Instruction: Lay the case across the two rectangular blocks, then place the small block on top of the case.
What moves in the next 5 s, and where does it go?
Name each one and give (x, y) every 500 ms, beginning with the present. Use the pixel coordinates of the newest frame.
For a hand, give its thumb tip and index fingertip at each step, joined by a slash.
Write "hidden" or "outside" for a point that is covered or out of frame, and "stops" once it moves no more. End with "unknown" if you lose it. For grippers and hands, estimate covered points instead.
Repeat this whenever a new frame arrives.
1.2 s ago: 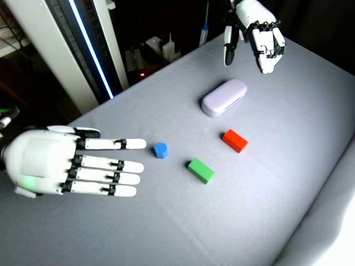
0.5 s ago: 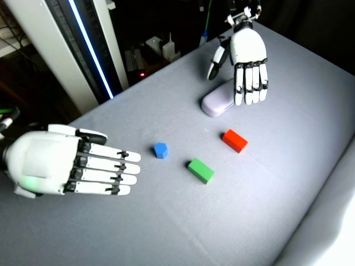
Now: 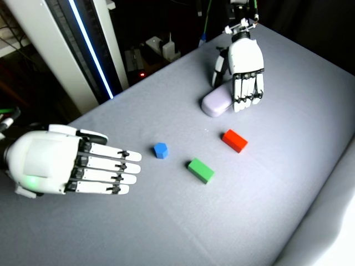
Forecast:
lavender glasses case: (224, 98) (221, 94) (221, 108) (219, 137) (217, 138) (217, 141) (217, 145) (217, 147) stops
left robot hand: (107, 140)/(141, 157) (108, 140)/(141, 157) (108, 141)/(141, 157) (109, 141)/(143, 157) (112, 139)/(146, 154) (113, 140)/(147, 154) (113, 140)/(146, 154) (113, 139)/(147, 154) (114, 139)/(147, 153) (108, 145)/(145, 156) (130, 147)/(165, 145)
right robot hand: (215, 87)/(237, 111) (220, 86)/(239, 105) (221, 99)/(243, 120) (220, 122)/(240, 152) (217, 125)/(238, 154) (215, 128)/(236, 157) (213, 131)/(235, 161) (212, 132)/(236, 163) (211, 130)/(240, 165) (210, 93)/(239, 107) (220, 64)/(262, 62)

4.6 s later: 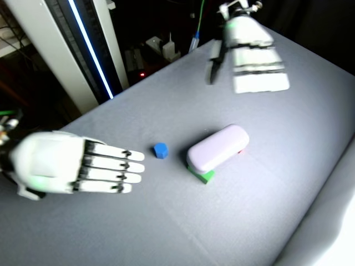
left robot hand: (107, 146)/(144, 157) (136, 147)/(170, 142) (137, 148)/(169, 141) (148, 149)/(177, 142) (154, 151)/(173, 145) (155, 151)/(168, 147) (163, 141)/(178, 135) (179, 142)/(194, 136) (197, 147)/(212, 141) (211, 151)/(228, 143) (212, 147)/(245, 130)
right robot hand: (210, 84)/(239, 93) (223, 59)/(268, 55) (218, 59)/(263, 56) (214, 60)/(258, 59) (214, 60)/(257, 60) (214, 61)/(257, 62) (212, 61)/(256, 63) (211, 62)/(255, 64) (211, 63)/(254, 67) stops

